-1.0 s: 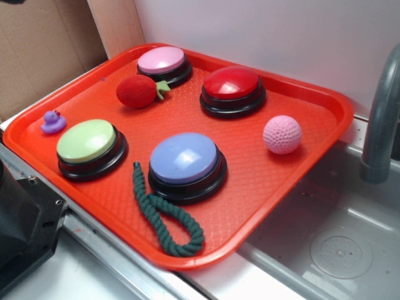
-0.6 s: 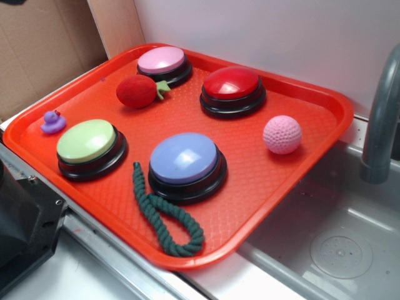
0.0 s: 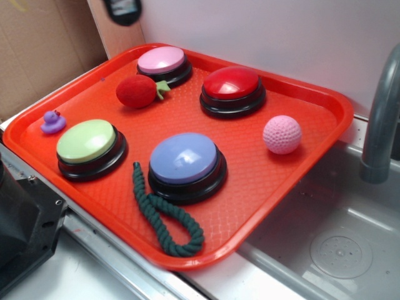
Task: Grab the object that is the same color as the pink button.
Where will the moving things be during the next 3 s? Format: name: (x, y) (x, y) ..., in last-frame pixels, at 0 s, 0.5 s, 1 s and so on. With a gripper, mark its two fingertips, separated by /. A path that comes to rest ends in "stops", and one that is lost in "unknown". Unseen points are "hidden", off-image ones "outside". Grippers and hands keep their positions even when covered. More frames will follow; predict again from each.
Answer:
pink dimpled ball: (282, 134) (282, 134) (282, 134) (282, 134) (280, 135) (266, 132) (228, 93)
robot's right gripper: outside/(136, 15) (244, 21)/(248, 65) (282, 69)/(280, 111) (292, 100)/(289, 139) (296, 125)/(291, 160) (282, 143)/(280, 168) (239, 103)/(251, 126)

